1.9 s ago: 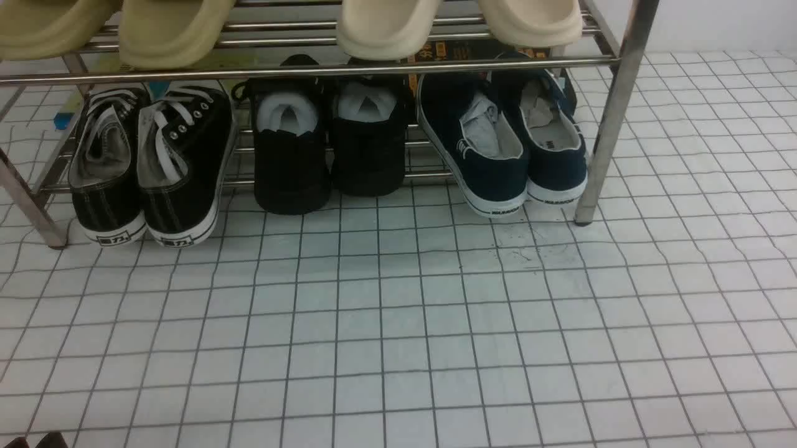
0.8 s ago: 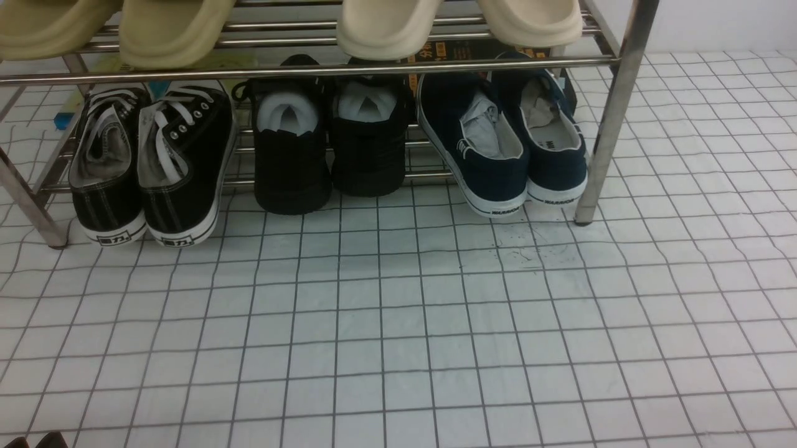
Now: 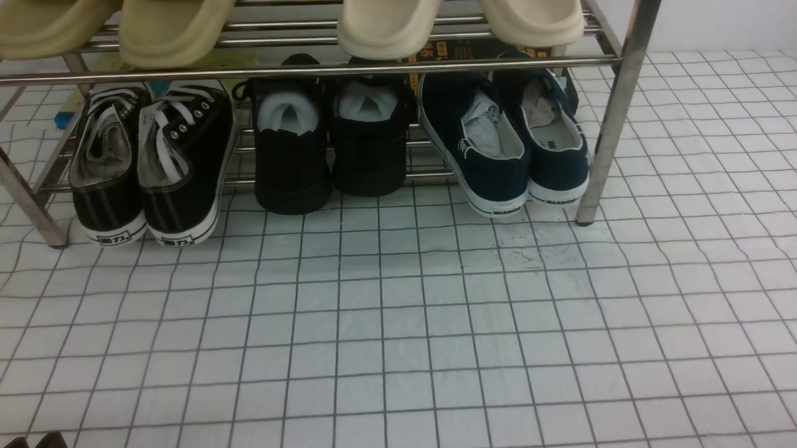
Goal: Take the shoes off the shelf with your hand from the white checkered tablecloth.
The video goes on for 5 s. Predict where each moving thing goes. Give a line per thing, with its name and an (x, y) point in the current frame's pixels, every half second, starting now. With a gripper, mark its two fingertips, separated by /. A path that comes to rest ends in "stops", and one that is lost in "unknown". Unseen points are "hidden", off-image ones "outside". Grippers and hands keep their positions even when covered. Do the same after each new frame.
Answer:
navy slip-on shoe: (473, 141) (473, 141) (473, 141) (473, 141) (476, 141) (496, 183) (515, 244) (505, 276) (478, 284) (462, 289) (462, 289)
robot's right gripper: outside outside (571, 222)/(595, 216) (462, 141)/(496, 131) (457, 157)/(468, 154) (467, 162)/(471, 160) (508, 251)/(513, 249) (462, 267)/(467, 266) (427, 268)/(468, 256) (509, 125)/(558, 110) (508, 161)/(542, 148)

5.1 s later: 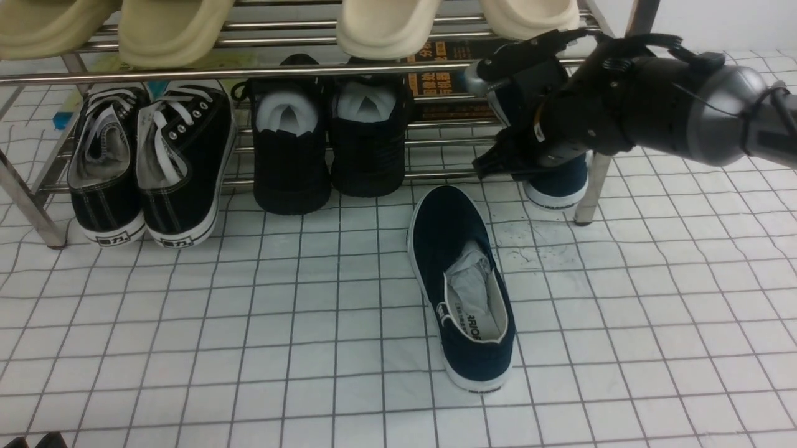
navy slip-on shoe: (539, 132) (571, 179) (586, 238) (562, 261) (545, 272) (545, 281) stops
robot's right gripper: (511, 162)/(539, 151) (558, 175)/(561, 173) (595, 270)/(598, 268) (541, 270)/(544, 269) (532, 287)/(540, 282) (546, 261)/(577, 243) (690, 176)/(694, 174) outside outside (787, 257)/(789, 256) outside

